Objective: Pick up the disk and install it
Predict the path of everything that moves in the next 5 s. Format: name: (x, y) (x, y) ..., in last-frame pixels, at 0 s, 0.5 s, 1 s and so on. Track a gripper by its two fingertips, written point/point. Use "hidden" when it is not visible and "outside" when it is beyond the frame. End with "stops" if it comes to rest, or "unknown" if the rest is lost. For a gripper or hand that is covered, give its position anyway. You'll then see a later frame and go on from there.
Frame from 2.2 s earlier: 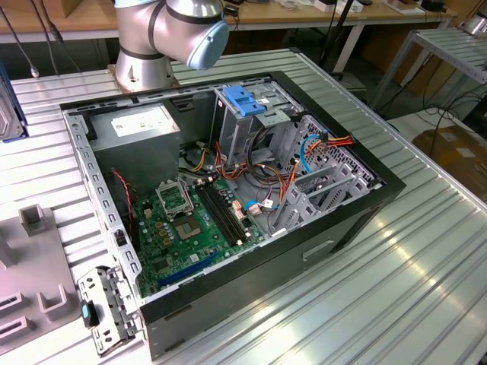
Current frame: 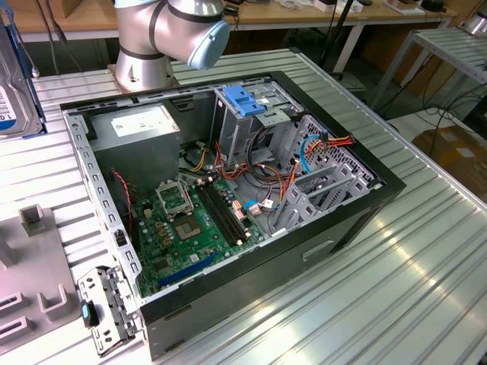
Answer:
hard disk in blue caddy: (14, 85) (15, 83) (17, 82) (19, 80) (21, 78) (24, 77) (30, 75) (35, 74) (39, 73) (42, 71) (45, 70)
gripper: outside outside outside outside outside outside outside outside outside outside outside/(2, 59)

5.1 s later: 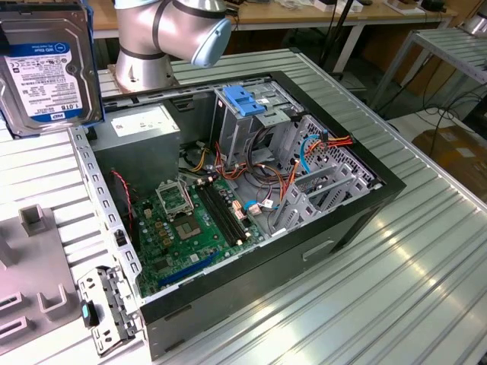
hard disk in blue caddy: (46, 70) (49, 69) (53, 68) (56, 68) (62, 67) (66, 67) (70, 68) (72, 72) (78, 74) (86, 73) (94, 73)
gripper: outside/(3, 59) (4, 44)/(9, 58) (10, 43)/(14, 58) (15, 43)/(20, 57) (22, 42)/(27, 56) (28, 42)/(33, 56) (32, 43)/(37, 57) (34, 47)/(39, 61) (38, 48)/(44, 63) (48, 47)/(54, 62) (59, 47)/(65, 61)

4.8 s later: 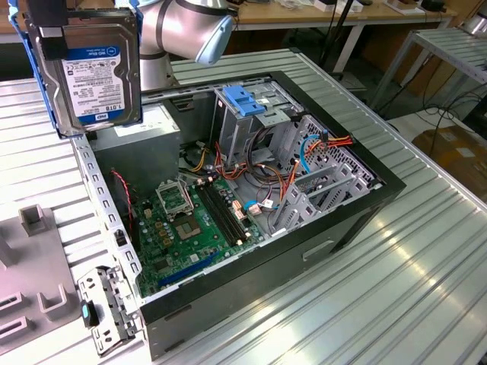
hard disk in blue caddy: (91, 73) (100, 72) (108, 71) (115, 71) (123, 70) (133, 69) (137, 69) (140, 69) (144, 69) stops
gripper: (54, 47)/(60, 61) (65, 46)/(71, 60) (75, 45)/(81, 59) (83, 45)/(90, 58) (94, 44)/(101, 57) (104, 43)/(111, 56) (112, 43)/(120, 56) (117, 43)/(125, 55) stops

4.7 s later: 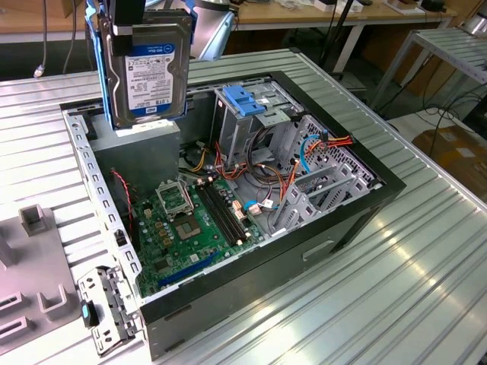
hard disk in blue caddy: (146, 68) (147, 70) (148, 70) (148, 71) (150, 73) (151, 75) (153, 76) (154, 78) (157, 79) (160, 80) (163, 81)
gripper: (118, 43)/(126, 56) (119, 44)/(127, 57) (119, 45)/(127, 58) (120, 45)/(127, 58) (120, 46)/(128, 59) (121, 47)/(129, 60) (123, 49)/(131, 62) (125, 52)/(134, 66) (128, 55)/(136, 69) (129, 57)/(137, 70) (133, 57)/(141, 70)

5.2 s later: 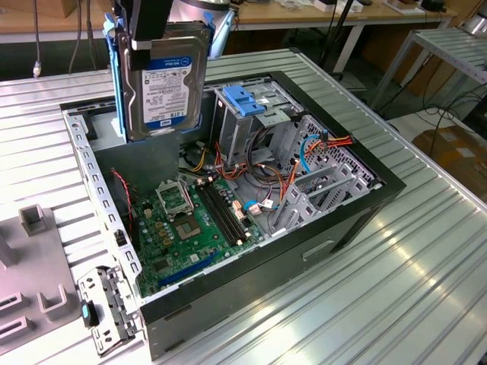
hard disk in blue caddy: (164, 81) (167, 81) (169, 83) (171, 84) (175, 86) (182, 86) (191, 85) (198, 85) (204, 88) (208, 91) (211, 94)
gripper: (135, 56)/(143, 70) (139, 56)/(147, 69) (141, 56)/(150, 70) (144, 59)/(152, 73) (146, 61)/(155, 75) (156, 61)/(165, 74) (164, 60)/(174, 73) (174, 58)/(183, 71) (179, 61)/(189, 74) (184, 65)/(194, 79) (187, 68)/(197, 81)

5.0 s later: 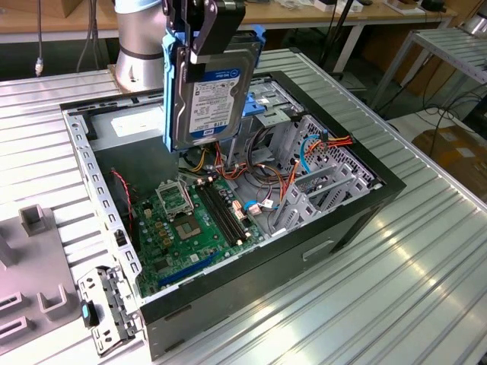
hard disk in blue caddy: (211, 94) (214, 97) (217, 100) (219, 101) (220, 103) (222, 105) (224, 108) (226, 110) (229, 112) stops
gripper: (187, 68)/(197, 81) (190, 71)/(200, 85) (192, 73)/(203, 87) (195, 76)/(205, 90) (196, 77)/(207, 91) (198, 79)/(209, 94) (202, 83)/(213, 98) (204, 86)/(215, 101) stops

